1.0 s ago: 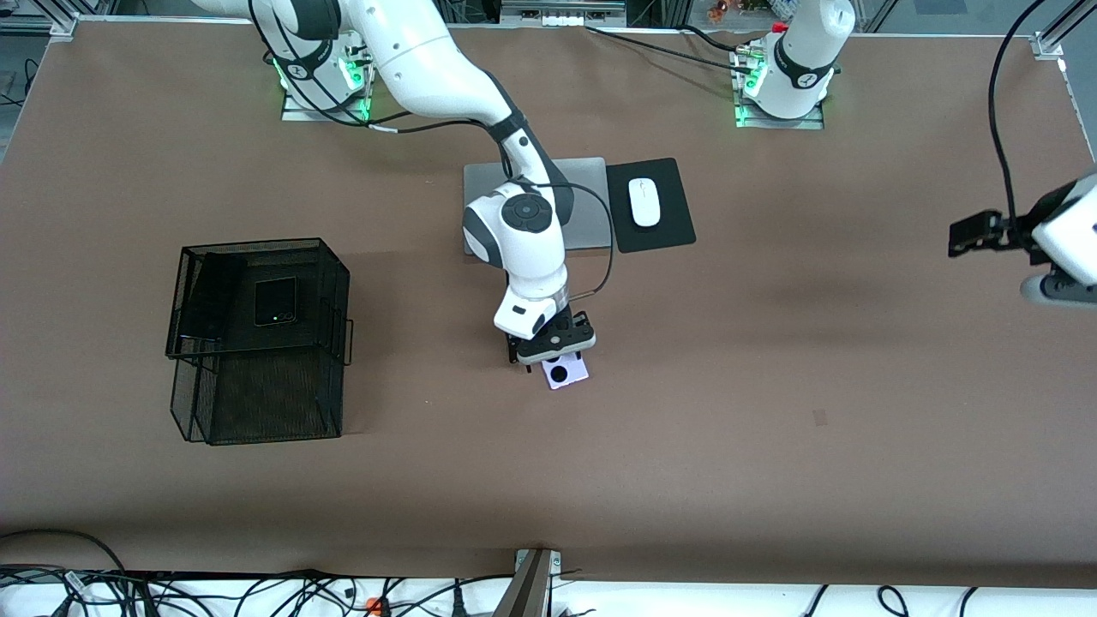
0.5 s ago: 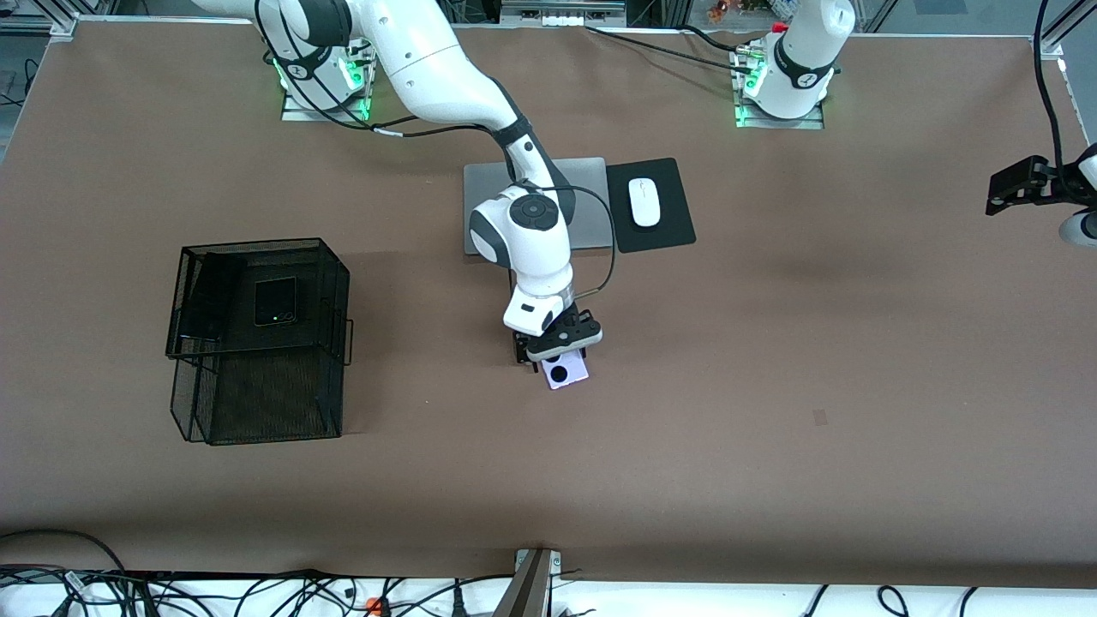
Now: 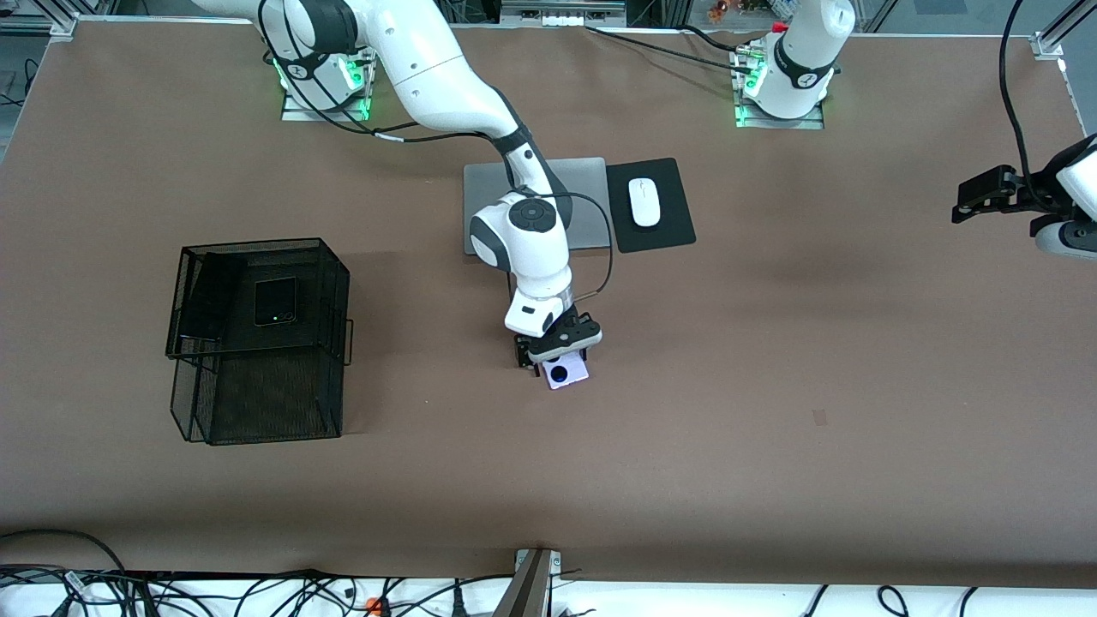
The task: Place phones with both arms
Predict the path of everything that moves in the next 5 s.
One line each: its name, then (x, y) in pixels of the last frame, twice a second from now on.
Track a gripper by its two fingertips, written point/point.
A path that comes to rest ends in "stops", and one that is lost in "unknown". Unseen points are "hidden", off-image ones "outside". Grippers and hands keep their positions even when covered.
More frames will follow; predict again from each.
lavender folded flip phone: (562, 365) (562, 365) (562, 365) (562, 365) (468, 376) (373, 386) (300, 386) (235, 383) (235, 384) (252, 385) (255, 385)
robot's left gripper: (954, 216)/(1026, 228) (921, 221)/(990, 231) (942, 217)/(1014, 225) (955, 212)/(1029, 217) (954, 215)/(1028, 216) (943, 214)/(1018, 215) (943, 213)/(1020, 217) (943, 203)/(1019, 208) (940, 198)/(1015, 202) (930, 197)/(1005, 203) (928, 197)/(1002, 202)
robot's right gripper: (538, 374)/(581, 360) (539, 375)/(582, 360) (542, 376)/(584, 361) (541, 377)/(583, 362) (538, 385)/(576, 373) (394, 398)/(446, 396) (211, 380)/(263, 376) (193, 381)/(237, 384) (224, 388)/(264, 392) (229, 386)/(273, 390) (213, 394)/(260, 398)

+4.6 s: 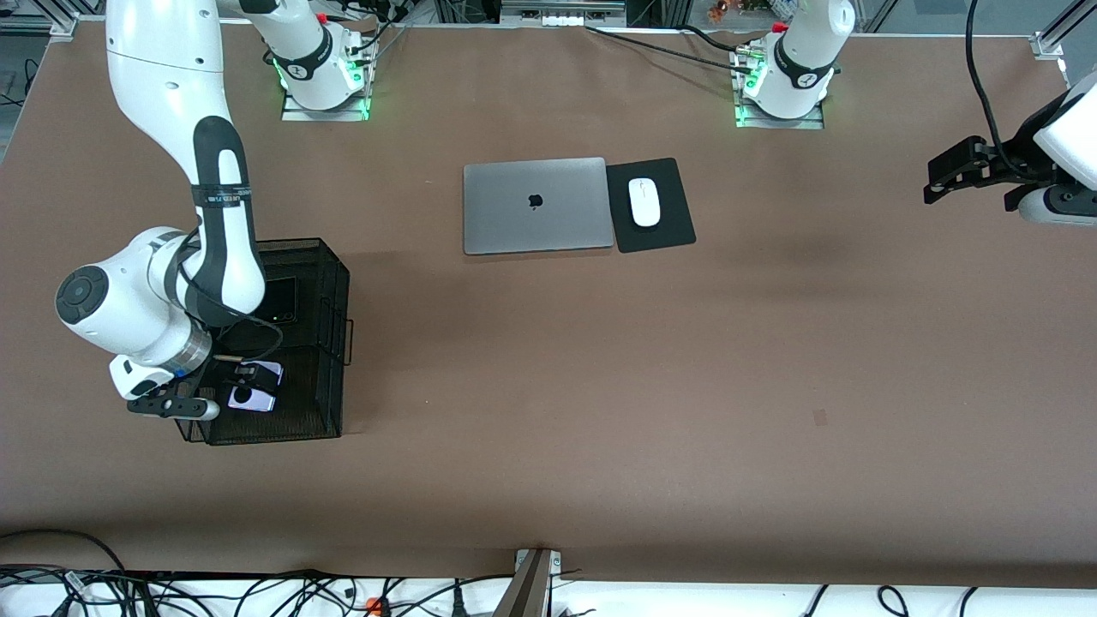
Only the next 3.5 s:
robot's right gripper: (228, 387)/(273, 391) (208, 396)/(255, 400) (152, 376)/(200, 380) (87, 296)/(132, 307) (56, 258)/(98, 279) (30, 237)/(94, 257) (39, 247)/(94, 266) (41, 261)/(98, 275)

